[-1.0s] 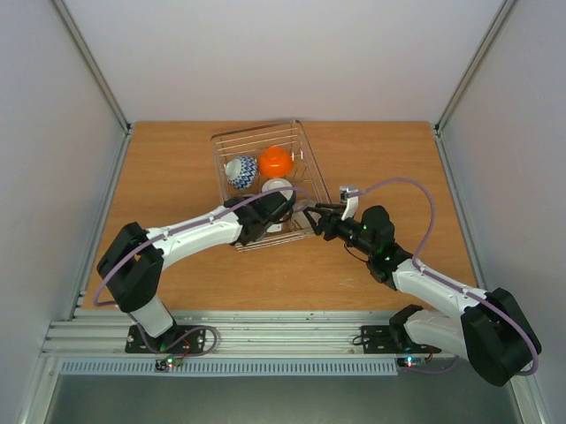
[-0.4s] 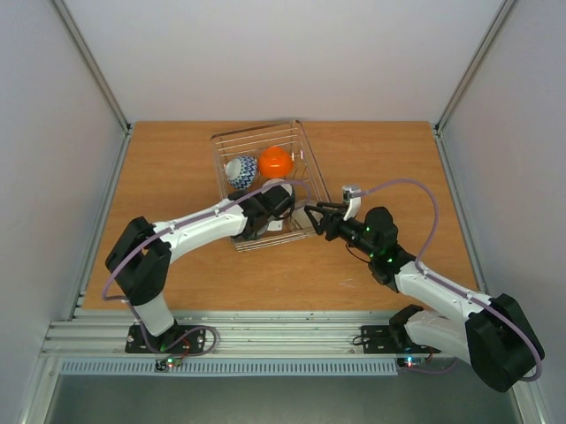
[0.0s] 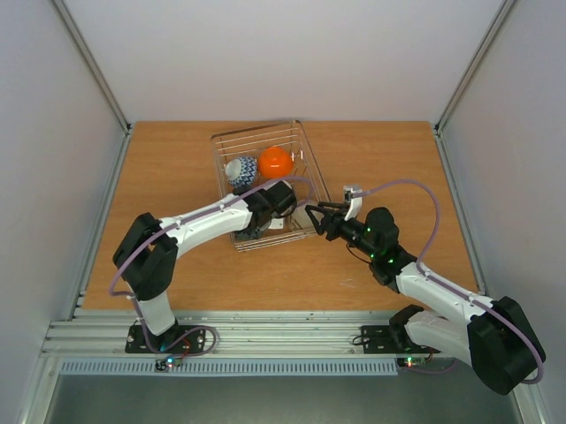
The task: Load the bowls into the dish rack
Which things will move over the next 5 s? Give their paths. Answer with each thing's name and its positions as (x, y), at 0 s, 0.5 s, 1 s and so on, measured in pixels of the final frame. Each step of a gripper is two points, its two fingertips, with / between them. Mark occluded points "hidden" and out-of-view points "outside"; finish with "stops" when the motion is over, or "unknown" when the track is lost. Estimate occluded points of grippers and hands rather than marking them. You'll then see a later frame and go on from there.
wire dish rack: (270, 185) (270, 185) (268, 206) (268, 215) (268, 215) (272, 213) stops
blue and white patterned bowl: (241, 171) (241, 171) (238, 191) (237, 200) (237, 200) hidden hidden hidden (241, 201) stops
orange bowl: (275, 163) (275, 163) (273, 182) (272, 190) stops
dark teal and white bowl: (278, 194) (278, 194) (277, 219) (277, 229) (277, 227) (279, 224) stops
beige bowl: (307, 215) (307, 215) (307, 238) (307, 248) (307, 248) (312, 243) stops
pale green bowl: (252, 224) (252, 224) (257, 251) (261, 263) stops
robot's left gripper: (243, 208)/(242, 232) (243, 210)/(242, 236) (244, 238)/(242, 269) (241, 251)/(238, 281) (247, 247)/(245, 277) (249, 228)/(253, 258) (249, 226)/(254, 256) (255, 196)/(269, 225) (235, 178)/(260, 199) (209, 174)/(238, 185) (205, 177)/(235, 191)
robot's right gripper: (304, 207)/(318, 196) (305, 207)/(318, 197) (305, 206)/(319, 196) (306, 207)/(319, 196) (306, 207)/(319, 197) (305, 207)/(319, 197) (305, 208)/(318, 197) (306, 198)/(322, 189) (323, 201)/(341, 193) (342, 208)/(361, 201) (350, 215)/(371, 208)

